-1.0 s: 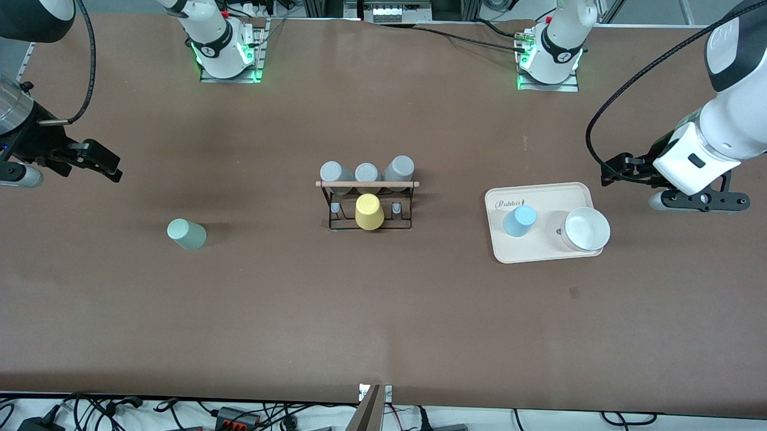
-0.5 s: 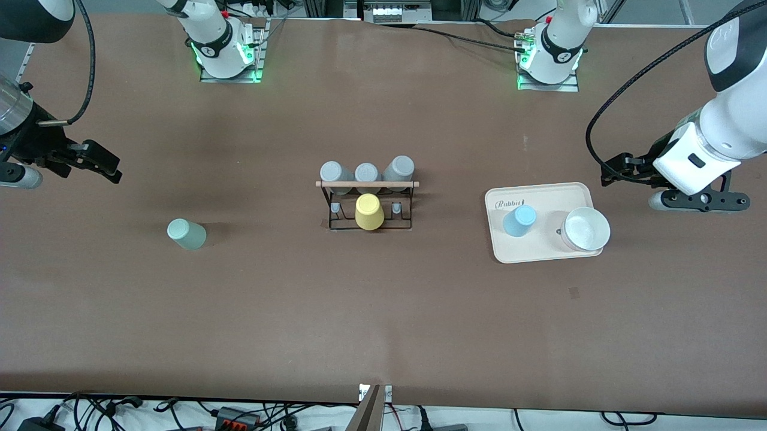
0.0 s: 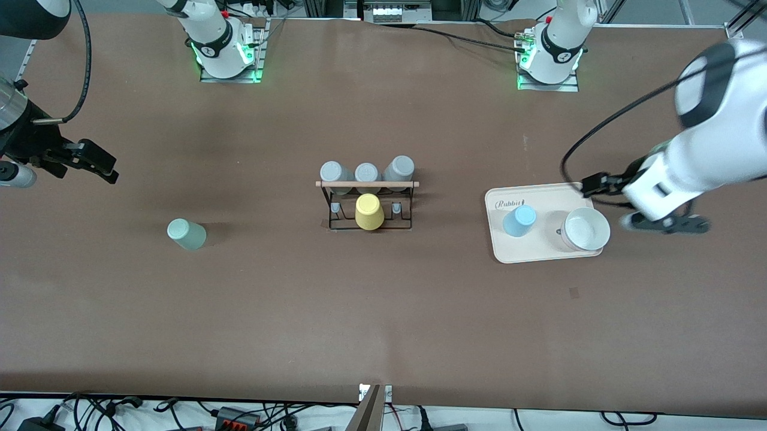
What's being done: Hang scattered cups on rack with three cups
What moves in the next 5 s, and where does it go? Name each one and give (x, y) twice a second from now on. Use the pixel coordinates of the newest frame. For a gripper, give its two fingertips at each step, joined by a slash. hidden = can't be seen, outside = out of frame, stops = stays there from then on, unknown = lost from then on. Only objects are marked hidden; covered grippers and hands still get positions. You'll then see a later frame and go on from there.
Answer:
light blue cup: (519, 220) (519, 220) (519, 220) (519, 220) (506, 222) (493, 225) (448, 216) (414, 211) (403, 213) (398, 214) (395, 214)
mint green cup: (186, 233) (186, 233) (186, 233) (186, 233) (186, 233) (186, 233) (186, 233) (185, 234) (188, 236) (222, 225) (261, 217)
robot's left gripper: (582, 195)/(625, 198) (522, 223)/(555, 227) (509, 217)/(541, 222) (508, 210)/(538, 214) (509, 212)/(530, 215) (498, 213)/(522, 218) (435, 193)/(460, 196) (401, 192)/(426, 189) (389, 195)/(413, 192) (389, 198)/(412, 195) (388, 210)/(421, 204)
robot's right gripper: (66, 174)/(113, 180) (68, 172)/(115, 177) (81, 178)/(127, 184) (110, 192)/(152, 195) (135, 220)/(172, 218) (152, 226)/(186, 223) (163, 231)/(195, 229) (168, 233)/(190, 232) (161, 235)/(185, 233) (188, 221)/(215, 221) (245, 205)/(271, 208)

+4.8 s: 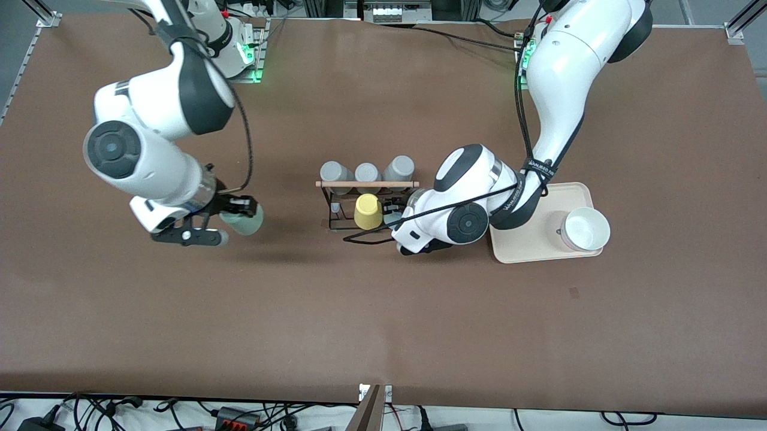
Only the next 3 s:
mint green cup: (243, 218) (292, 216) (333, 213) stops
robot's left gripper: (384, 201)/(410, 197) (459, 240)/(492, 227) (572, 252)/(609, 247) (611, 207)/(657, 202) (593, 182)/(636, 175) (605, 181)/(649, 173) (605, 181)/(649, 173)
robot's right gripper: (222, 211)/(249, 213) (282, 202)/(307, 207) (317, 200)/(341, 207) (322, 203)/(346, 209) (325, 206)/(349, 212) (292, 212)/(330, 219) (167, 222)/(212, 227)

